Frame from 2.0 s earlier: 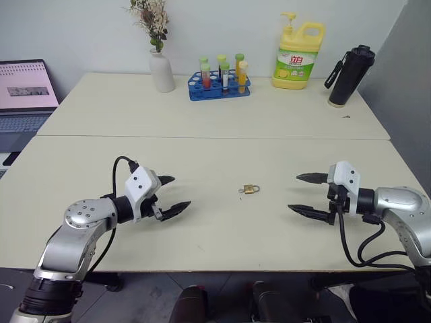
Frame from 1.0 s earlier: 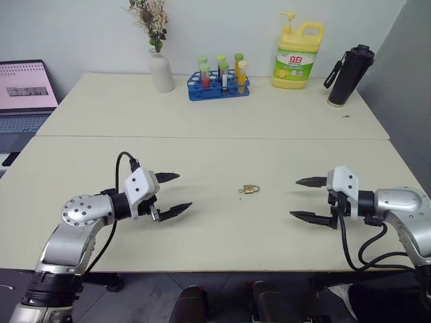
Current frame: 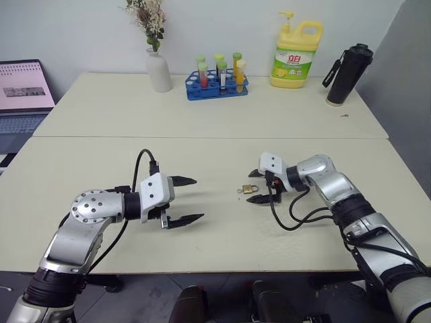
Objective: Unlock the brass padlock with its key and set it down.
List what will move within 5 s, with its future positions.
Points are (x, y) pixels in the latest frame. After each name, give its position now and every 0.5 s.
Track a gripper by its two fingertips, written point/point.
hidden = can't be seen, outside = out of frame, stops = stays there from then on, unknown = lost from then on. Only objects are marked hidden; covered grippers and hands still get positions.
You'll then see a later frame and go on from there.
brass padlock: (251, 189) (250, 189) (265, 184) (276, 167) (268, 152) (263, 153) (261, 154) (261, 154) (258, 157) stops
small silver key: (242, 190) (241, 190) (256, 185) (266, 164) (257, 150) (253, 151) (251, 153) (251, 152) (247, 155) stops
left gripper: (197, 182)/(205, 214) (196, 182)/(204, 214) (200, 171)/(213, 198) (222, 154)/(236, 177) (241, 144)/(253, 163) (244, 141)/(253, 155) (250, 147)/(253, 149) (235, 140)/(241, 151) (241, 149)/(246, 161) (246, 153)/(249, 158) (247, 155)/(248, 157)
right gripper: (248, 176)/(246, 200) (244, 182)/(244, 196) (259, 179)/(258, 189) (271, 160)/(269, 168) (264, 145)/(262, 155) (259, 145)/(257, 156) (257, 147)/(255, 157) (257, 147)/(255, 158) (254, 149)/(253, 160) stops

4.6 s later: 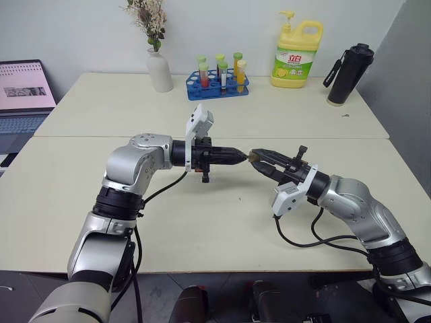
brass padlock: (256, 157) (256, 157) (257, 157) (257, 157) (257, 157) (254, 158) (254, 158) (254, 157) (255, 159) (257, 170) (258, 170)
left gripper: (246, 155)/(248, 157) (247, 155)/(248, 157) (248, 155)/(249, 157) (246, 152)/(248, 159) (238, 145)/(245, 162) (243, 146)/(252, 164) (249, 148)/(256, 163) (254, 156)/(258, 160) (252, 159)/(256, 163) (254, 169)/(258, 174) (255, 169)/(259, 174)
right gripper: (252, 151)/(251, 161) (252, 150)/(251, 161) (253, 150)/(251, 161) (253, 150)/(251, 161) (253, 150)/(252, 161) (251, 150)/(250, 163) (249, 151)/(250, 165) (254, 151)/(253, 167) (271, 157)/(266, 179) (265, 170)/(263, 175) (262, 168)/(263, 171)

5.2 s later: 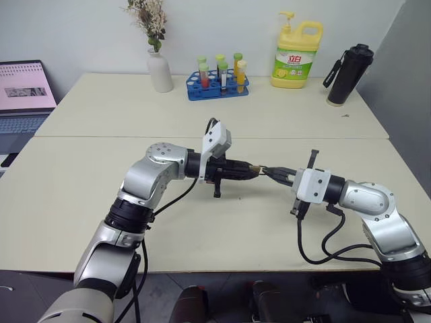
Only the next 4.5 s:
brass padlock: (258, 170) (257, 176) (253, 179) (250, 179) (248, 182) (247, 185) (247, 184) (246, 188) (247, 192) (249, 192)
left gripper: (255, 170)/(259, 174) (254, 174)/(257, 180) (252, 177)/(255, 183) (248, 177)/(251, 184) (246, 179)/(250, 185) (246, 181)/(249, 187) (246, 180)/(249, 186) (245, 185)/(248, 190) (246, 189)/(250, 193) (247, 188)/(252, 192)
right gripper: (262, 168)/(262, 171) (263, 172)/(263, 174) (260, 180)/(260, 183) (256, 178)/(257, 181) (253, 180)/(253, 183) (253, 184)/(254, 187) (264, 197)/(264, 199) (271, 199)/(269, 213) (272, 190)/(266, 219) (273, 186)/(265, 219)

